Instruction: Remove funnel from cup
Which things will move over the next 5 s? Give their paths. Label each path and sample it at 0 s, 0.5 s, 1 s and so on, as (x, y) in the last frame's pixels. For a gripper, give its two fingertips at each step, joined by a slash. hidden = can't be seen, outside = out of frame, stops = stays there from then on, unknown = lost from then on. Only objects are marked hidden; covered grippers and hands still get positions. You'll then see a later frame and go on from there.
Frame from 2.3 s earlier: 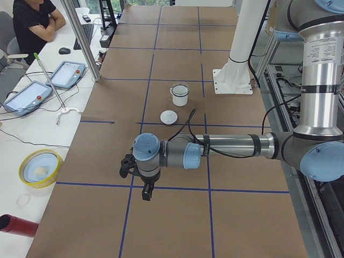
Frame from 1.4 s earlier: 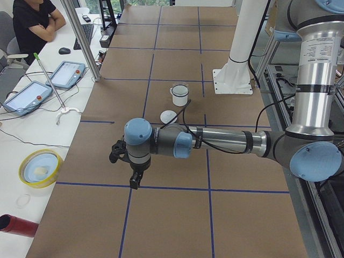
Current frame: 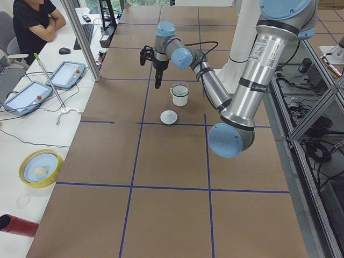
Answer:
clear glass funnel: (180, 89) (180, 89) (180, 89) (180, 87) (179, 83) (178, 80) (174, 74) (157, 76) (136, 79) (132, 91) (129, 99)
robot's left gripper: (158, 88)/(160, 76) (175, 81)/(174, 71) (181, 85)/(179, 76) (181, 88)/(180, 80) (180, 85)/(180, 84) (178, 75)/(178, 74) (173, 67)/(173, 67) (156, 66)/(156, 65) (132, 73)/(132, 72) (121, 87)/(120, 86) (125, 94)/(125, 93)

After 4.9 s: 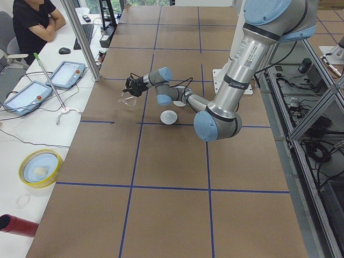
robot's left gripper: (124, 92)/(124, 92) (127, 96)/(126, 95) (131, 99)/(126, 88) (138, 97)/(134, 83) (147, 97)/(147, 85) (155, 112)/(155, 101) (168, 119)/(168, 109) (169, 117)/(169, 111) (169, 117)/(169, 112) (169, 117)/(169, 112) (168, 112)/(168, 108)

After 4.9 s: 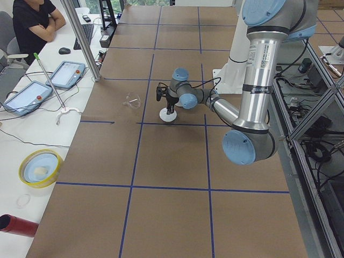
round white lid: (168, 114) (168, 103) (171, 95) (177, 90) (180, 87) stops
robot's left gripper: (168, 114)/(168, 110) (166, 103)/(166, 99) (176, 91)/(175, 87) (182, 85)/(181, 81) (181, 86)/(180, 82) stops

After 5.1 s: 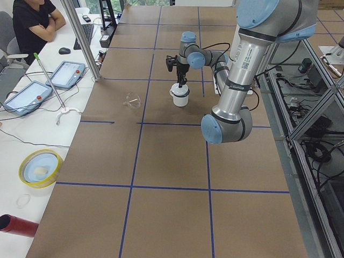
robot's left gripper: (180, 88)/(179, 84) (181, 88)/(179, 84) (181, 89)/(180, 85) (181, 89)/(180, 85) (181, 88)/(180, 85) (181, 89)/(180, 85) (182, 89)/(180, 82) (183, 90)/(180, 81) (182, 84)/(179, 74) (182, 80)/(179, 70) (179, 82)/(176, 72)

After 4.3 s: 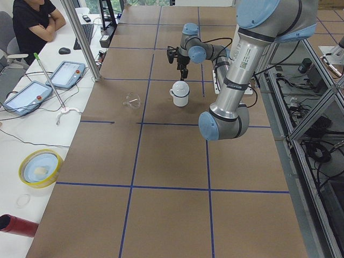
robot's left gripper: (182, 81)/(179, 71) (180, 81)/(177, 70) (178, 83)/(176, 73) (178, 83)/(175, 73) (178, 84)/(175, 74) (178, 85)/(175, 75) (178, 83)/(176, 72) (174, 79)/(172, 69) (157, 80)/(158, 69) (136, 101)/(140, 89) (133, 143)/(139, 128)

